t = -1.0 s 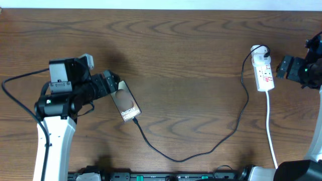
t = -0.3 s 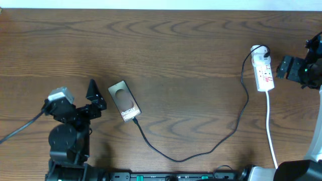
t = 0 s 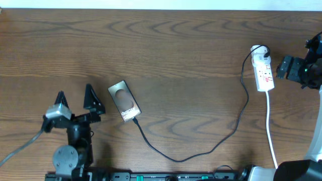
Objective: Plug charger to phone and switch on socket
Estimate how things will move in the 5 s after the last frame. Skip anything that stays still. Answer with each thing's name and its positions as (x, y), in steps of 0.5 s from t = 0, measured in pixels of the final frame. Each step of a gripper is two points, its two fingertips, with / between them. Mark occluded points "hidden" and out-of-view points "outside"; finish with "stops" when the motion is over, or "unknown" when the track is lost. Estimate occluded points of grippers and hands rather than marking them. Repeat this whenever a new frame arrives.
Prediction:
robot's left gripper: (63, 91)/(88, 84) (65, 99)/(89, 93) (76, 105)/(99, 98) (77, 106)/(101, 100) (79, 105)/(104, 101) stops
robot's right gripper: (279, 69)/(308, 77) (279, 69)/(308, 77) (279, 69)/(308, 77) (279, 69)/(308, 77) (279, 69)/(308, 77) (279, 69)/(308, 77) (279, 69)/(308, 77) (279, 58)/(308, 66) (243, 62)/(273, 59) (244, 93)/(276, 92) (241, 102)/(269, 104)

